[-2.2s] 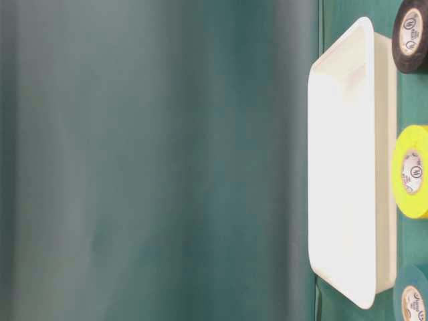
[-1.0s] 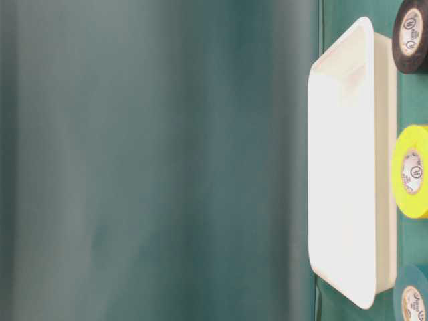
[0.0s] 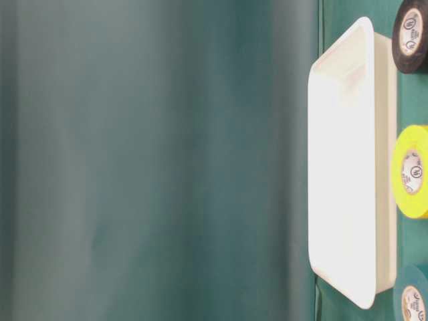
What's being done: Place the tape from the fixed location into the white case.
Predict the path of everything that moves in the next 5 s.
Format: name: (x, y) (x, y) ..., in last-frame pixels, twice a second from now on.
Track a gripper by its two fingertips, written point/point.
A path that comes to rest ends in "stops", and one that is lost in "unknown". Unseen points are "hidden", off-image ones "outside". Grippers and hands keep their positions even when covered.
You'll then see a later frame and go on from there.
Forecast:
black robot gripper: outside outside outside (76, 247)/(92, 249) (54, 127)/(77, 139) (33, 10)/(63, 31) (120, 8)/(132, 25) (198, 0)/(195, 13) (205, 0)/(200, 11) (210, 0)/(204, 9) (261, 0)/(250, 5)

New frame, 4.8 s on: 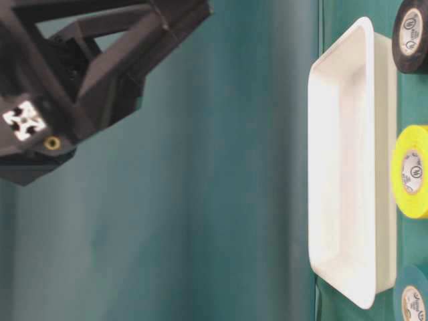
black robot gripper: (217, 0)/(209, 7) (319, 0)/(304, 1) (410, 0)/(389, 0) outside outside outside outside outside outside outside outside

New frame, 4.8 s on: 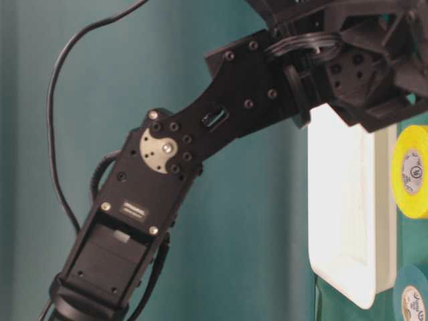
white tape roll: hidden (411, 7) (333, 4) (253, 2) (199, 1) (167, 2) (169, 20) (182, 62) (194, 114) (205, 145) (214, 146)
black robot gripper: outside outside (338, 0)/(328, 0) (272, 0)/(264, 0) (216, 0)/(209, 0) (184, 0)/(178, 0) (183, 11)/(179, 15) (194, 45)/(190, 54) (206, 99)/(202, 105) (216, 132)/(212, 137) (224, 132)/(221, 137)

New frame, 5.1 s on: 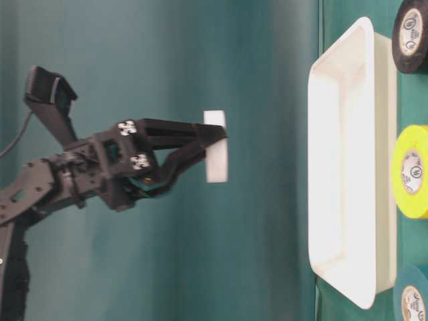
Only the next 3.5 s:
white tape roll: (215, 146) (277, 165) (321, 176) (335, 178) (347, 176) (352, 175) stops
black robot gripper: (226, 132)/(223, 137) (292, 152)/(288, 156) (337, 162)/(333, 166) (352, 164)/(347, 168) (359, 160)/(350, 167) (343, 160)/(333, 169) (310, 165)/(299, 176) (288, 169)/(274, 185)

